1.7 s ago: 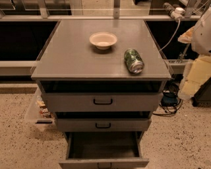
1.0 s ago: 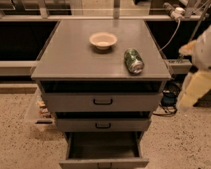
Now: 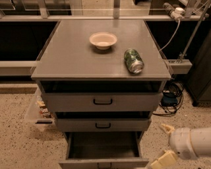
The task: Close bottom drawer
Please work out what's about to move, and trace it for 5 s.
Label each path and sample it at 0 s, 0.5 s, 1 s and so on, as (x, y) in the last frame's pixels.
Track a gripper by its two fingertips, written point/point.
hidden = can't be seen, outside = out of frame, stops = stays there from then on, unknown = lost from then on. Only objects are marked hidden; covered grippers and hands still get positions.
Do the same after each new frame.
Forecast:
robot gripper with yellow fingers: (148, 168)/(160, 125) (146, 168)/(158, 130) (146, 168)/(158, 135) (146, 164)/(158, 140) (145, 159)/(156, 143) (147, 154)/(151, 147) (146, 152)/(148, 149) (145, 153)/(146, 151) (143, 156)/(144, 154) (142, 160)/(143, 158) (144, 164)/(145, 162)

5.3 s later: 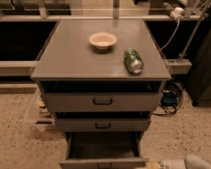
gray drawer with black handle: (104, 150) (104, 150) (104, 150) (104, 150) (104, 150) (104, 150) (104, 150) (104, 150) (104, 150) (104, 148) (104, 144)
robot gripper with yellow fingers: (145, 166)/(147, 164) (144, 166)/(146, 164) (144, 166)/(145, 164) (143, 162)/(144, 161) (142, 159)/(143, 157) (142, 157)/(143, 156) (144, 160)/(145, 159) (144, 164)/(146, 162) (144, 163)/(145, 162) (143, 163)/(145, 161) (142, 162)/(143, 160)

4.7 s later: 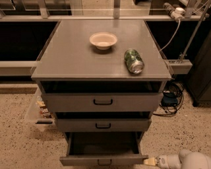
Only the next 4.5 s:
gray drawer with black handle: (104, 147) (104, 143) (104, 139) (103, 135) (103, 131) stops
robot gripper with yellow fingers: (143, 162)/(144, 161) (141, 161)/(142, 160) (139, 156)/(141, 155) (138, 149)/(139, 147) (136, 142)/(137, 140) (135, 141)/(136, 140) (135, 141)/(136, 140) (142, 150)/(143, 149) stops

